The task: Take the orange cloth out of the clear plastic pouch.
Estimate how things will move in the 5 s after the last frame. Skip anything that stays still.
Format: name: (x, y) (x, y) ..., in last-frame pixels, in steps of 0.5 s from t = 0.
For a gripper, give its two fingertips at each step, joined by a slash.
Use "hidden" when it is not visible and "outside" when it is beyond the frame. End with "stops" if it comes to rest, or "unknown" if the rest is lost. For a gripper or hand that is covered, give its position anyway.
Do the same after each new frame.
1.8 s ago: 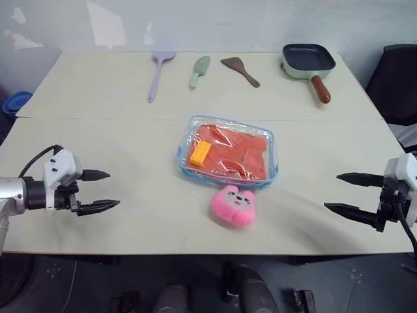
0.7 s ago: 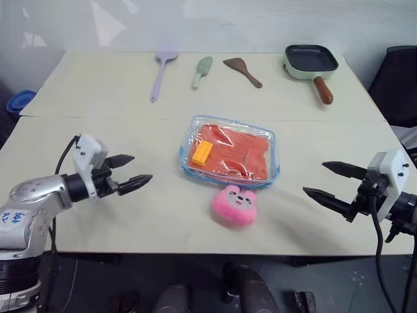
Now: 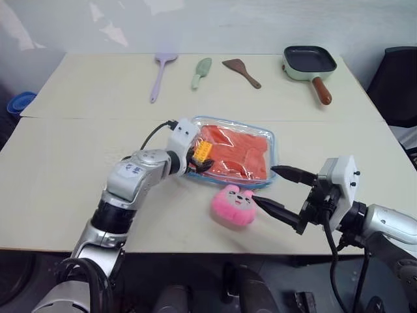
yellow toy brick: (203, 152) (154, 153) (106, 155) (60, 185) stops
clear plastic pouch with blue trim: (229, 153) (225, 152) (222, 152) (228, 153) (228, 153) (228, 153) (225, 155) (222, 157) (222, 157) (222, 157) (224, 153)
orange cloth: (229, 154) (225, 154) (222, 153) (227, 153) (227, 153) (227, 153) (224, 156) (220, 158) (221, 158) (221, 158) (222, 154)
pink plush toy: (233, 206) (231, 206) (229, 206) (233, 206) (233, 206) (233, 206) (235, 208) (237, 211) (242, 210) (242, 209) (228, 203)
left gripper: (199, 145)/(214, 161) (150, 148)/(165, 159) (102, 152)/(115, 156) (56, 176)/(83, 177) (164, 149)/(167, 182) (192, 160)/(189, 179) (190, 166)/(188, 186) (188, 173)/(187, 194) (230, 196)/(221, 215) (233, 206)/(229, 213) (218, 200)/(216, 204)
right gripper: (270, 168)/(251, 196) (264, 169)/(248, 199) (257, 170)/(244, 202) (250, 173)/(242, 205) (259, 176)/(249, 207) (267, 181)/(252, 212) (268, 180)/(254, 212) (269, 179)/(256, 211) (275, 171)/(265, 203) (267, 159)/(262, 189) (265, 164)/(262, 182)

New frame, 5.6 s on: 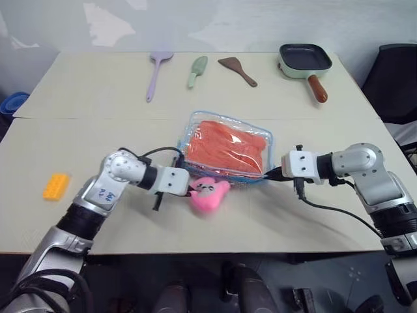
clear plastic pouch with blue trim: (226, 147) (231, 151) (234, 154) (236, 157) (238, 157) (242, 158) (247, 161) stops
orange cloth: (225, 149) (230, 152) (233, 155) (235, 158) (237, 158) (239, 160) (243, 162) stops
pink plush toy: (208, 194) (187, 186) (171, 182) (156, 177) (155, 177) (161, 180) (168, 180) stops
left gripper: (197, 190)/(195, 193) (177, 178)/(176, 187) (164, 167)/(163, 182) (150, 155)/(151, 177) (198, 155)/(195, 176) (215, 159)/(216, 167) (223, 164)/(226, 169) (221, 175)/(219, 184) (221, 174)/(219, 185) (220, 170)/(220, 177) (220, 166)/(222, 171)
right gripper: (264, 174)/(264, 177) (270, 173)/(268, 184) (275, 172)/(270, 190) (280, 170)/(272, 196) (270, 179)/(260, 205) (264, 184)/(253, 208) (257, 170)/(244, 195) (256, 172)/(241, 196) (257, 173)/(240, 198) (257, 171)/(241, 197) (258, 166)/(244, 193)

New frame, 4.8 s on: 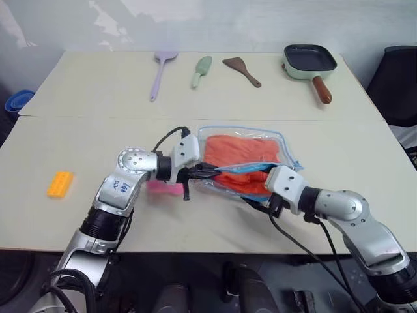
right gripper: (257, 170)/(241, 197) (259, 168)/(249, 192) (260, 177)/(255, 195) (258, 179)/(252, 195) (255, 178)/(249, 201) (252, 177)/(246, 206) (246, 176)/(240, 205) (237, 175)/(232, 198) (231, 172)/(226, 192) (230, 166)/(223, 190) (232, 160)/(225, 186)

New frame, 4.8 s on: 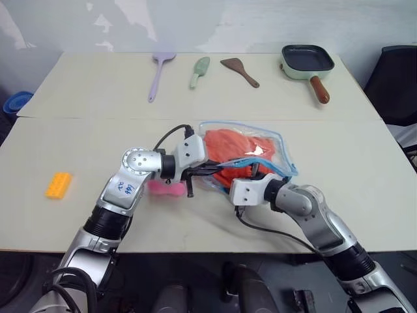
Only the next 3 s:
clear plastic pouch with blue trim: (244, 159) (248, 160) (253, 160) (257, 158) (257, 157) (247, 154) (232, 151)
orange cloth: (239, 159) (243, 162) (249, 165) (253, 166) (250, 210) (293, 204) (364, 167)
pink plush toy: (167, 179) (169, 179) (171, 179) (180, 175) (192, 172) (189, 178) (182, 188)
left gripper: (222, 164)/(223, 168) (221, 158)/(223, 162) (220, 150)/(223, 154) (236, 150)/(239, 155) (223, 146)/(223, 149) (215, 152)/(214, 156) (205, 165)/(206, 170)
right gripper: (231, 160)/(223, 189) (236, 169)/(230, 189) (241, 184)/(239, 193) (241, 187)/(240, 194) (260, 230)/(259, 234) (303, 222)/(302, 226) (362, 185)/(360, 189)

